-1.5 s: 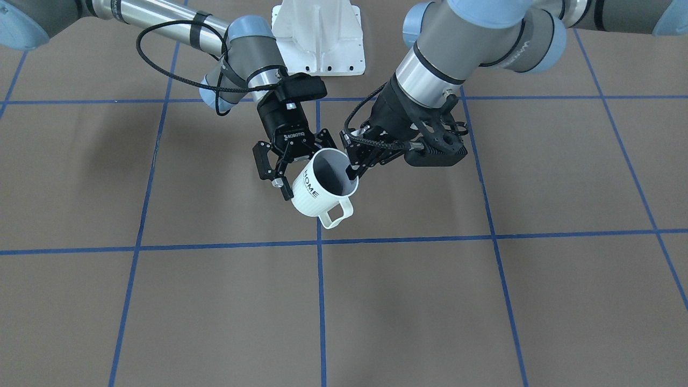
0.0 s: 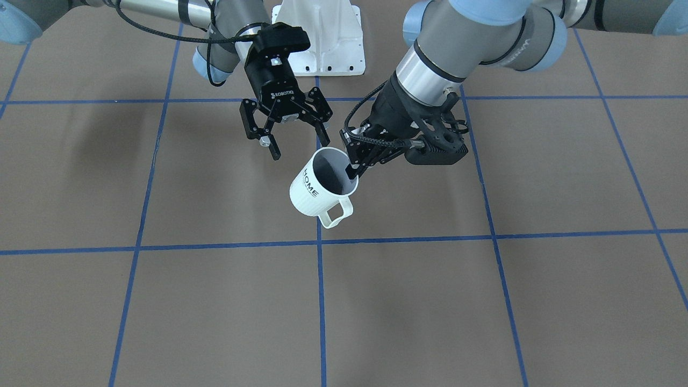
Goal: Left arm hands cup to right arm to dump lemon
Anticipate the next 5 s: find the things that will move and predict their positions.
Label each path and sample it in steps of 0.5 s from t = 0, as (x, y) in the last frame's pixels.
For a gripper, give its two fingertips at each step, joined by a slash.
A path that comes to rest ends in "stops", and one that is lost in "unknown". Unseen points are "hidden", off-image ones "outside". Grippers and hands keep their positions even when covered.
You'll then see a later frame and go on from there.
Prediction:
white mug: (324, 186) (329, 193) (342, 200) (372, 207) (404, 213) (474, 200) (545, 187) (562, 184) (567, 183) stops
robot's left gripper: (352, 175)/(351, 175) (357, 181)/(356, 181) (363, 189)/(362, 189) (376, 195)/(375, 195) (429, 204)/(428, 204) (506, 196)/(505, 196) (574, 182)/(573, 182) (593, 175)/(592, 175) (601, 185)/(589, 183) (663, 179)/(619, 172) outside
robot's right gripper: (327, 146)/(280, 158) (298, 182)/(246, 195) (261, 187)/(207, 202) (222, 216)/(165, 235) (147, 226)/(85, 246) (58, 216)/outside outside outside outside stops

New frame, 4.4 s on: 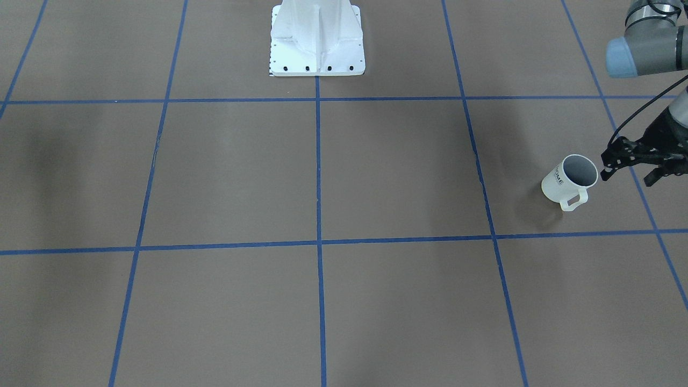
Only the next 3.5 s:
robot's left gripper: (640, 184)/(605, 179) outside/(683, 150) outside stops

